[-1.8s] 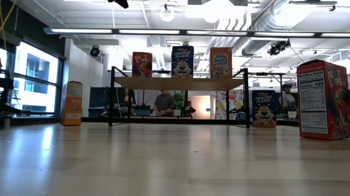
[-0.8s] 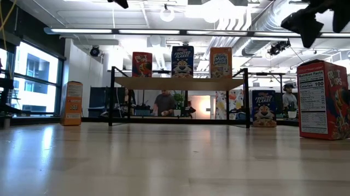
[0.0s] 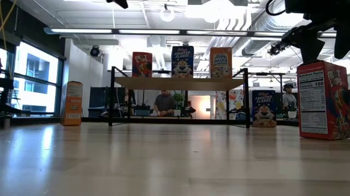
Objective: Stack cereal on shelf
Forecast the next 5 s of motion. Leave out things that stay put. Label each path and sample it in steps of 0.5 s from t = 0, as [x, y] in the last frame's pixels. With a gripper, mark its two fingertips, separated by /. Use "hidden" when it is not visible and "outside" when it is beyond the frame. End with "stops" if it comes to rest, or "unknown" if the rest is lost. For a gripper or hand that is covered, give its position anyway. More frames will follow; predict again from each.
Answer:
red Froot Loops box: [324, 100] [324, 100] [325, 100] [313, 91] [281, 68] [248, 42] [216, 11] [204, 0] [203, 8] [199, 15] [193, 10]
robot's left gripper: [127, 9]/outside [127, 9]/outside [127, 9]/outside [128, 14]/outside [130, 15]/outside [144, 7]/outside outside outside outside [192, 6]/outside [192, 6]/outside
robot's right gripper: [336, 58]/[308, 68] [333, 72]/[306, 78] [334, 77]/[311, 82] [330, 78]/[315, 81] [300, 60]/[291, 65] [253, 26]/[249, 34] outside/[224, 9] outside outside/[212, 4] [208, 4]/[207, 11] outside/[203, 6]

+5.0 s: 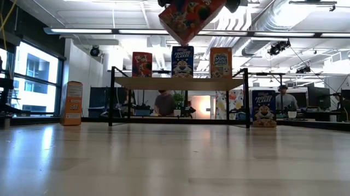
red Froot Loops box: [193, 10] [191, 7] [189, 5] [189, 5] [188, 5] [188, 4] [186, 4] [180, 4] [174, 3] [165, 12] [155, 23]
robot's left gripper: [192, 6]/outside [192, 6]/outside [192, 4]/outside [192, 3]/outside [193, 2]/outside [193, 1]/outside [191, 0]/outside outside [177, 1]/outside [165, 13]/[165, 5] [154, 15]/[155, 8]
robot's right gripper: outside/[203, 6] outside/[200, 2] outside/[200, 1] outside/[200, 0] outside/[200, 0] outside outside outside/[257, 3] [274, 11]/[265, 27] [275, 30]/[265, 43] [278, 48]/[266, 61]

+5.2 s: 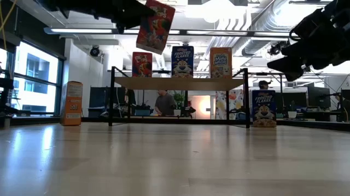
red Froot Loops box: [155, 26] [149, 42] [145, 49] [144, 55] [145, 57] [143, 63] stops
robot's left gripper: [153, 20]/[155, 13] [146, 36]/[150, 33] [141, 44]/[145, 40] [141, 46]/[144, 42] [143, 50]/[144, 46] [142, 57]/[144, 54] [141, 59]/[143, 55] [138, 56]/[141, 51] [131, 31]/[133, 24] [140, 8]/outside [153, 27]/[160, 22]
robot's right gripper: [280, 51]/[268, 64] [282, 56]/[269, 68] [284, 63]/[270, 74] stops

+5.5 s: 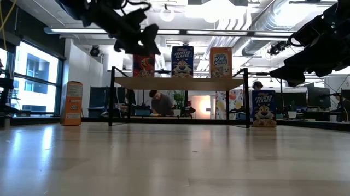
robot's left gripper: [151, 55]/[161, 53] [140, 63]/[151, 64] [136, 65]/[147, 67] [148, 48]/[159, 45] [151, 24]/[162, 21] [159, 29]/[168, 23] [153, 42]/[164, 37] [155, 45]/[166, 40] [157, 49]/[167, 45] [153, 50]/[163, 47] [158, 43]/[168, 39]

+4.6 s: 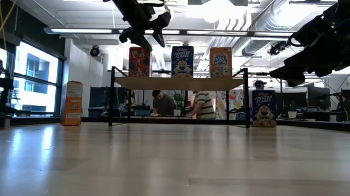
robot's left gripper: [153, 50]/[163, 47] [161, 38]/[170, 34] [163, 20]/[171, 15] [155, 5]/outside [135, 10]/[140, 1] [126, 23]/[131, 16] [125, 25]/[131, 18] stops
robot's right gripper: [284, 63]/[270, 74] [284, 63]/[270, 74] [284, 63]/[270, 74] [284, 63]/[270, 74] [284, 63]/[270, 74] [277, 58]/[266, 69] [267, 45]/[262, 54] [274, 41]/[273, 44] [277, 36]/[275, 36] [270, 53]/[268, 51] [269, 67]/[265, 66]

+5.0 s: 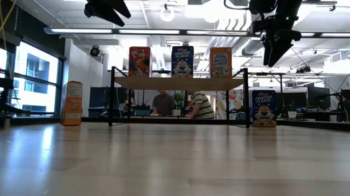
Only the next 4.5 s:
robot's right gripper: [269, 67]/[265, 66] [270, 78]/[266, 78] [267, 81]/[265, 81] [264, 87]/[262, 86] [265, 95]/[263, 94] [268, 93]/[265, 92] [268, 86]/[266, 85] [271, 80]/[269, 79] [269, 79]/[267, 78] [265, 86]/[262, 84]

